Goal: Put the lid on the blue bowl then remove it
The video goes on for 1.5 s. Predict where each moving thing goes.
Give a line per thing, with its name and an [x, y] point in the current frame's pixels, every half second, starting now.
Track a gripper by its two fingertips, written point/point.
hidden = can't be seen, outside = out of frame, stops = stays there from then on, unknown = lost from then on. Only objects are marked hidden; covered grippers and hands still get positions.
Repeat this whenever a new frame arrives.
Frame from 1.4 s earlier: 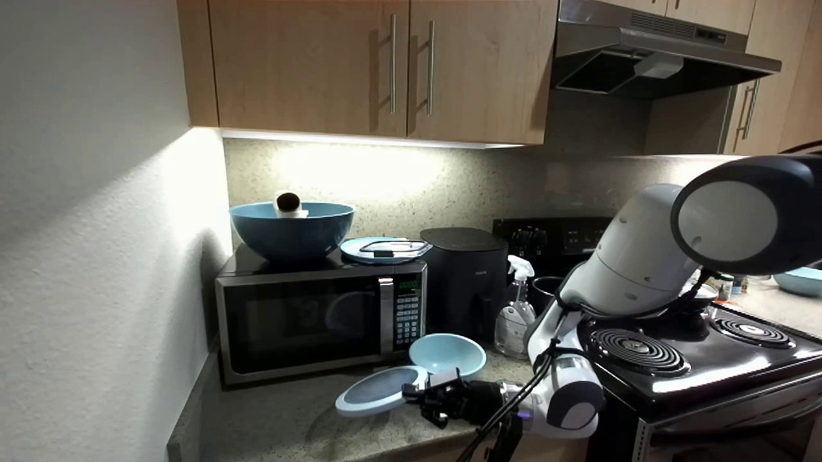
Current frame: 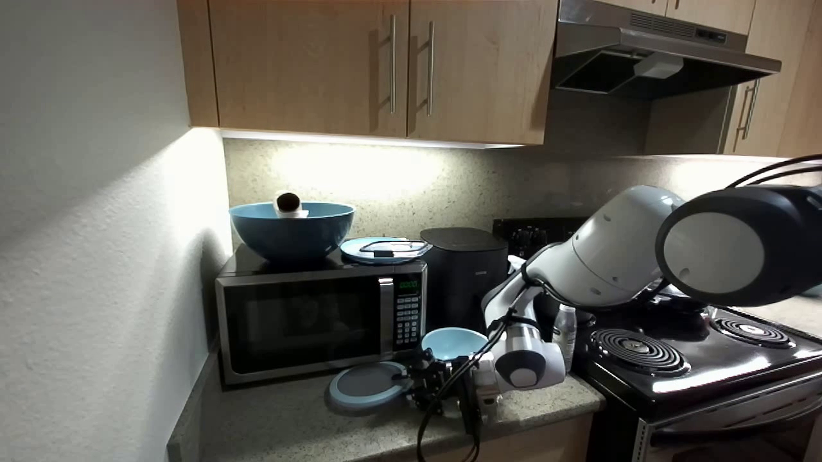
gripper: [397, 394]/[394, 380] [405, 393]/[399, 366] [421, 393]/[411, 357] [421, 393]/[411, 357]

